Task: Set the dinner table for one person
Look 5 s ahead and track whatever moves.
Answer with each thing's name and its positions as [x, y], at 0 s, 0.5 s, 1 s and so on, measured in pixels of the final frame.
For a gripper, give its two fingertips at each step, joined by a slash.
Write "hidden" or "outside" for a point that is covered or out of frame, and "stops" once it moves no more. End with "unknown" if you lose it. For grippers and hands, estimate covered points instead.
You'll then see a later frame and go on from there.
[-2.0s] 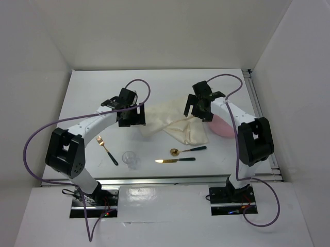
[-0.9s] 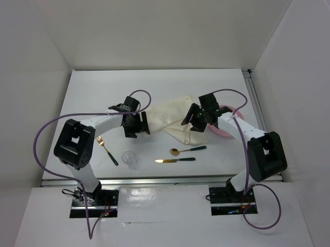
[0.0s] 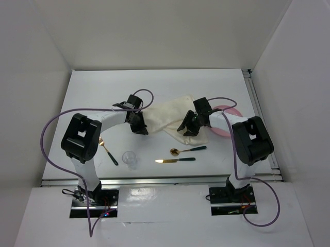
cream cloth placemat: [175, 119] [178, 118] [178, 118] [174, 113] [163, 98] [154, 89] [155, 86] [153, 86] [156, 98] [156, 101] [157, 107]
robot's left gripper: [147, 133]/[147, 133] [146, 116]/[146, 116] [145, 114]/[145, 114] [135, 90]/[135, 90] [108, 73]/[108, 73] [95, 57]/[95, 57] [105, 51]/[105, 51] [113, 100]/[116, 88] [118, 100]/[118, 100] [120, 117]/[120, 117] [118, 127]/[118, 127]
robot's right gripper: [178, 130]/[184, 134] [179, 128]/[181, 130] [179, 126]/[179, 126] [186, 106]/[186, 106] [196, 77]/[196, 77] [195, 58]/[195, 58] [192, 50]/[192, 50] [189, 89]/[191, 91] [191, 110]/[193, 111] [179, 117]/[179, 118] [183, 128]/[183, 128]

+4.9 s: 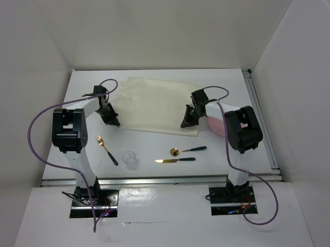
cream cloth placemat: [157, 107] [158, 113] [158, 113] [158, 113] [158, 113] [158, 113] [156, 113] [153, 113] [153, 113] [156, 114] [159, 118]
robot's left gripper: [118, 125]/[118, 125] [115, 121]/[116, 121] [115, 96]/[121, 93] [119, 96]/[127, 93] [124, 98]/[124, 98] [123, 93]/[123, 93] [117, 94]/[117, 94] [106, 100]/[118, 94] [115, 122]/[124, 119] [121, 129]/[130, 126] [124, 133]/[133, 131]
robot's right gripper: [182, 126]/[182, 126] [185, 125]/[186, 126] [194, 93]/[200, 96] [194, 95]/[202, 99] [198, 98]/[199, 98] [199, 96]/[199, 96] [194, 93]/[194, 93] [188, 91]/[199, 96] [184, 109]/[184, 110] [186, 127]/[186, 127] [190, 133]/[190, 133]

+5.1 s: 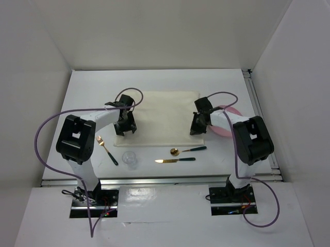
pink plate: [226, 121] [226, 121] [226, 121] [225, 120] [219, 110] [197, 104] [162, 115] [157, 118] stops
clear drinking glass: [130, 159] [130, 159] [130, 159] [130, 159] [130, 159] [130, 159] [130, 159] [130, 159] [130, 159] [128, 153] [134, 123]
robot's left gripper: [124, 135]/[133, 132] [119, 133]/[132, 130] [117, 120]/[132, 117] [119, 122]/[135, 119] [119, 121]/[136, 118] [120, 117]/[136, 113] [108, 124]/[124, 118] [112, 150]/[129, 145] [116, 160]/[127, 156] [122, 159]/[122, 159] [127, 125]/[127, 125]
robot's right gripper: [192, 133]/[192, 133] [191, 120]/[198, 122] [223, 127]/[234, 137] [224, 131]/[231, 141] [228, 133]/[228, 133] [205, 109]/[205, 109] [174, 120]/[174, 120] [167, 118]/[180, 122] [173, 104]/[187, 110] [181, 99]/[195, 105] [189, 95]/[203, 102]

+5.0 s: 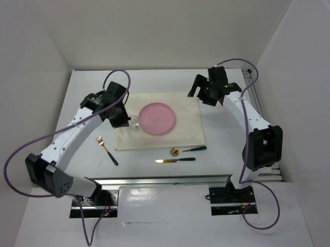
clear drinking glass: [134, 123] [167, 94] [185, 99] stops
gold fork with dark handle: [107, 150] [107, 150] [107, 150] [107, 150] [107, 150] [107, 150] [107, 150] [107, 150] [109, 136] [125, 117] [128, 127]
robot's left gripper: [127, 125]/[127, 125] [161, 94]/[161, 94] [180, 99]/[180, 99] [180, 100]/[180, 100] [177, 101]/[184, 100] [171, 98]/[184, 97] [116, 134]/[130, 126] [105, 165]/[117, 156] [111, 156]/[111, 156] [126, 128]/[126, 128] [128, 137]/[128, 137]
robot's right gripper: [189, 95]/[203, 102] [201, 98]/[215, 105] [202, 104]/[216, 111] [203, 105]/[217, 113] [203, 108]/[218, 115] [204, 108]/[218, 116] [203, 109]/[216, 117] [202, 112]/[212, 117] [201, 112]/[213, 118] [196, 111]/[210, 116] [183, 139]/[197, 142]

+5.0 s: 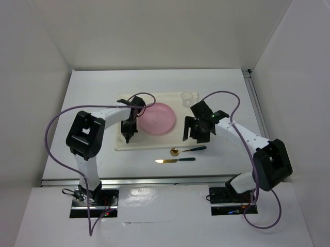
gold knife with dark handle: [175, 160] [175, 160] [175, 160] [175, 160] [174, 162] [172, 162] [170, 156] [182, 126] [183, 119] [185, 124] [185, 125]
robot's left gripper: [128, 137]/[128, 137] [125, 133]/[131, 133] [122, 126]/[128, 125] [120, 126]/[125, 125] [117, 126]/[123, 125] [116, 125]/[122, 124] [116, 120]/[121, 119] [115, 120]/[121, 119] [113, 122]/[118, 120] stops
robot's right gripper: [183, 139]/[197, 142] [176, 152]/[188, 151] [176, 159]/[189, 155] [174, 164]/[185, 157] [172, 164]/[177, 159] [171, 164]/[172, 162] [170, 156]/[170, 156] [180, 125]/[180, 125] [183, 120]/[183, 120] [179, 120]/[186, 121] [191, 133]/[198, 135]

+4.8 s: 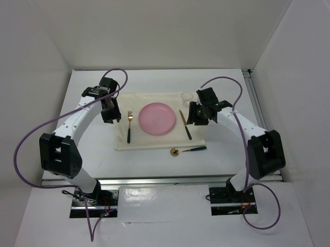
gold spoon with dark handle: [188, 150] [188, 151] [189, 155] [189, 157] [188, 161] [184, 165] [174, 155] [172, 153] [172, 153] [170, 156] [177, 141]
robot's right gripper: [187, 123]/[195, 124] [189, 143]/[196, 144] [187, 152]/[195, 152] [183, 152]/[191, 151] [178, 159]/[181, 158] [178, 160]/[178, 160] [167, 149]/[167, 149] [180, 129]/[180, 129] [174, 153]/[182, 150] [174, 159]/[179, 156] [171, 148]/[171, 148]

